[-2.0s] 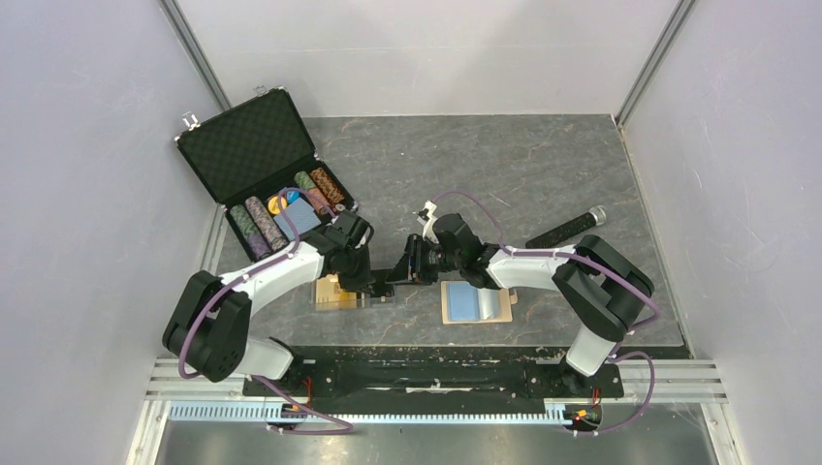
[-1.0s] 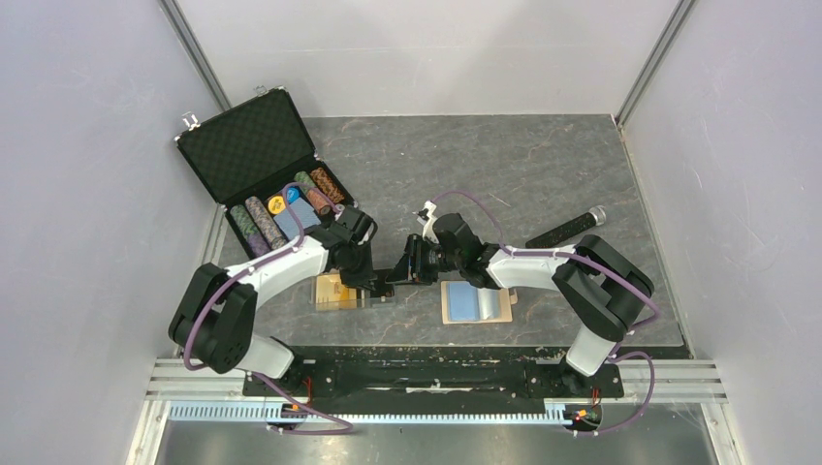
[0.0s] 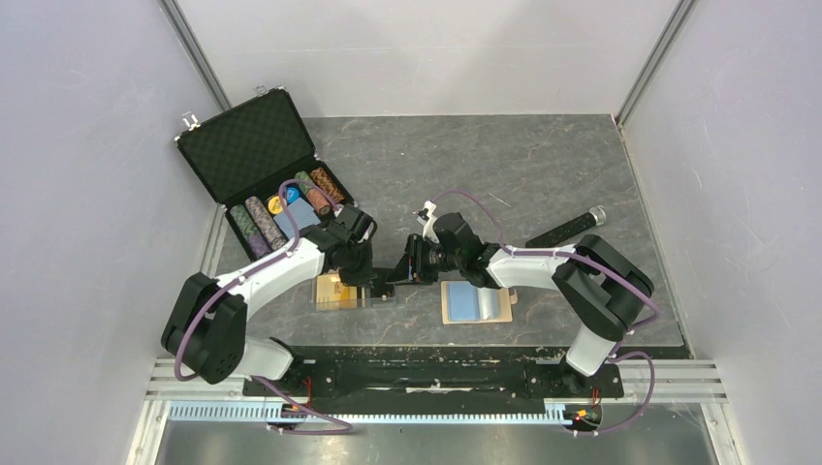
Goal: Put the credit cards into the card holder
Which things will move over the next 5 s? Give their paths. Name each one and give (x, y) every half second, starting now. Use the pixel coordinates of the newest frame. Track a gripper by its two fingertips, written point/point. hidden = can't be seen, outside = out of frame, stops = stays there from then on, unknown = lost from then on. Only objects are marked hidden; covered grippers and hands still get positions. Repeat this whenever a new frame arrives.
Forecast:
black credit card: (380, 284) (380, 284) (381, 284) (382, 284) (382, 284) (383, 283) (383, 280) (383, 266) (387, 250) (394, 249) (401, 247)
robot's left gripper: (373, 284)/(373, 284) (373, 287)/(376, 286) (374, 286)/(374, 286) (375, 284)/(377, 284) (375, 287)/(375, 287) (381, 281)/(383, 281) (389, 282)/(389, 282) (385, 266)/(385, 266) (386, 257)/(386, 257) (401, 249)/(401, 249) (403, 249)/(403, 249)
robot's right gripper: (388, 280)/(394, 282) (388, 280)/(394, 282) (388, 281)/(395, 282) (388, 281)/(395, 282) (388, 281)/(395, 282) (389, 281)/(396, 282) (390, 282)/(397, 284) (388, 274)/(404, 277) (413, 239)/(424, 241) (419, 239)/(416, 239) (409, 249)/(409, 249)

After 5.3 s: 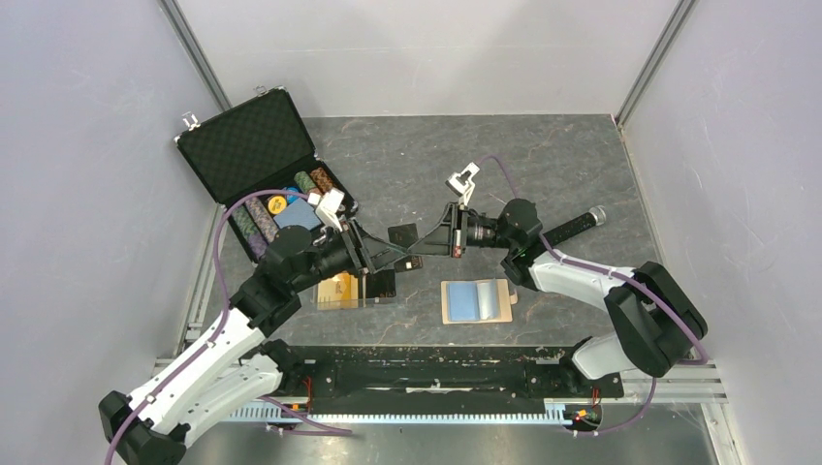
black credit card: (405, 247) (432, 254) (460, 261) (479, 278) (488, 289) (488, 296) (485, 297) (483, 299) stops
robot's left gripper: (400, 251)/(407, 249) (398, 263)/(415, 258) (413, 281)/(434, 275) (430, 296)/(445, 294) (436, 300)/(444, 300) (439, 302)/(443, 302) (439, 302)/(440, 303) stops
robot's right gripper: (408, 250)/(408, 250) (422, 245)/(422, 245) (464, 258)/(464, 258) (481, 282)/(481, 282) (490, 291)/(490, 291) (490, 298)/(490, 298) (486, 298)/(486, 298) (484, 304)/(484, 304) stops

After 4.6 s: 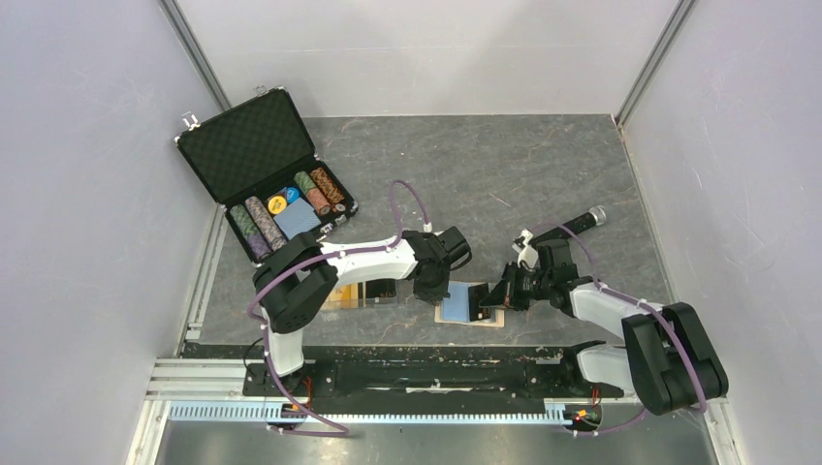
black credit card: (479, 302) (479, 303) (477, 301) (471, 301) (462, 302) (464, 301) (455, 303) stops
robot's left gripper: (436, 302)/(436, 302) (436, 303)/(436, 303) (437, 303)/(437, 303) (437, 303)/(437, 303) (437, 303)/(437, 303) (437, 303)/(437, 303) (434, 304)/(434, 304) (424, 302)/(430, 303) (418, 296)/(437, 298) (433, 300)/(447, 297) (436, 302)/(448, 299)
robot's right gripper: (480, 304)/(480, 304) (481, 304)/(481, 304) (477, 302)/(477, 302) (471, 302)/(471, 302) (459, 303)/(462, 304) (459, 299)/(472, 301) (459, 303)/(461, 303) stops

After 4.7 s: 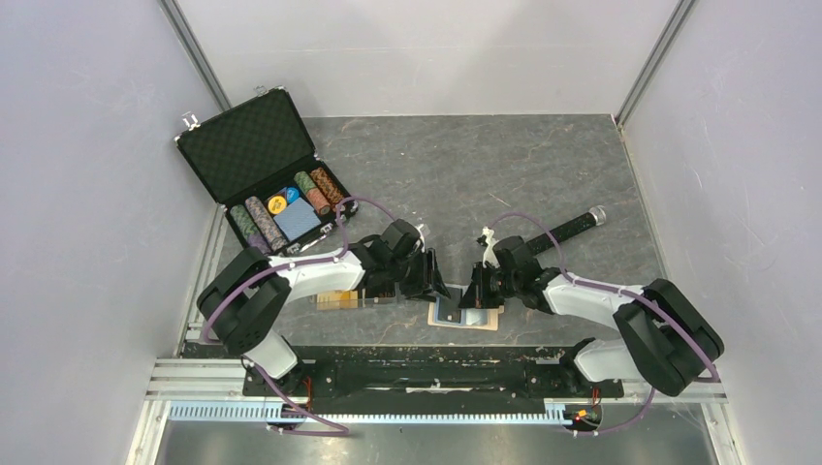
robot's left gripper: (437, 298)/(449, 296) (440, 302)/(451, 300) (437, 303)/(450, 301) (445, 305)/(447, 304) (441, 298)/(441, 298) (441, 298)/(452, 298) (459, 301)/(471, 301) (464, 306)/(481, 305) (424, 263)/(436, 258) (361, 283)/(378, 277) (359, 296)/(379, 290)
robot's right gripper: (459, 305)/(459, 305) (459, 306)/(459, 306) (459, 306)/(459, 306) (459, 306)/(459, 306) (464, 305)/(464, 305) (469, 301)/(470, 301) (478, 283)/(478, 283) (482, 282)/(482, 281) (471, 282)/(472, 282) stops

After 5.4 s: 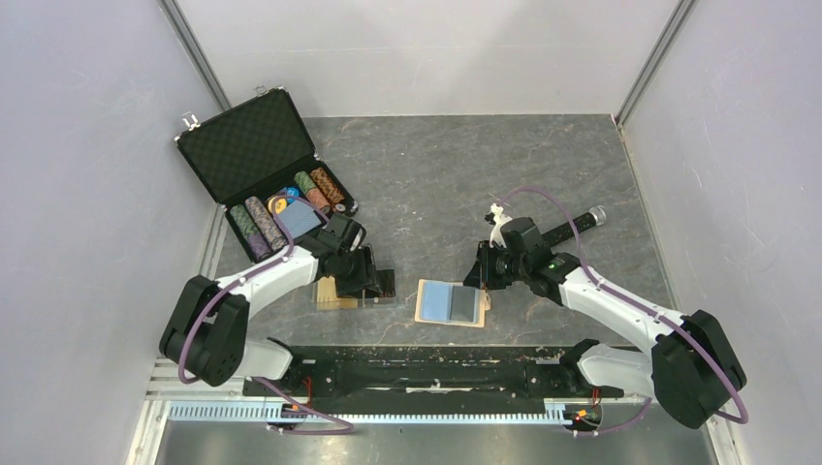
black credit card: (380, 285) (380, 285) (379, 280) (378, 268) (395, 259) (412, 273) (426, 291) (435, 299) (438, 299) stops
robot's left gripper: (363, 295)/(381, 289) (372, 293)/(376, 291) (375, 287)/(375, 287) (373, 276)/(373, 276) (392, 263)/(392, 263) (404, 274)/(404, 274) (425, 299)/(425, 299) (430, 301)/(430, 301) (434, 302)/(434, 302) stops
robot's right gripper: (464, 282)/(466, 282) (464, 282)/(466, 282) (464, 282)/(466, 282) (459, 282)/(471, 282) (455, 281)/(475, 280) (456, 282)/(475, 280) (463, 288)/(473, 287) (471, 294)/(471, 294) (477, 301)/(477, 301) stops

